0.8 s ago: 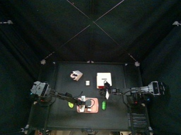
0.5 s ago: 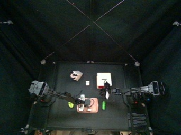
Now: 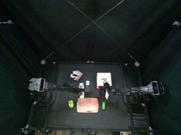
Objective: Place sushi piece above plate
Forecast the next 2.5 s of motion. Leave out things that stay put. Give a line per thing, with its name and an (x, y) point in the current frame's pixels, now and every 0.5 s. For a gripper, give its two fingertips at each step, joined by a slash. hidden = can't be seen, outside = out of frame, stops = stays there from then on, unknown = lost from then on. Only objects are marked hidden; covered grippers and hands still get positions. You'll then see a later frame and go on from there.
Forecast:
robot's left gripper: (88, 90)/(88, 94) (88, 87)/(88, 91) (88, 86)/(89, 90) (87, 85)/(88, 89) stops

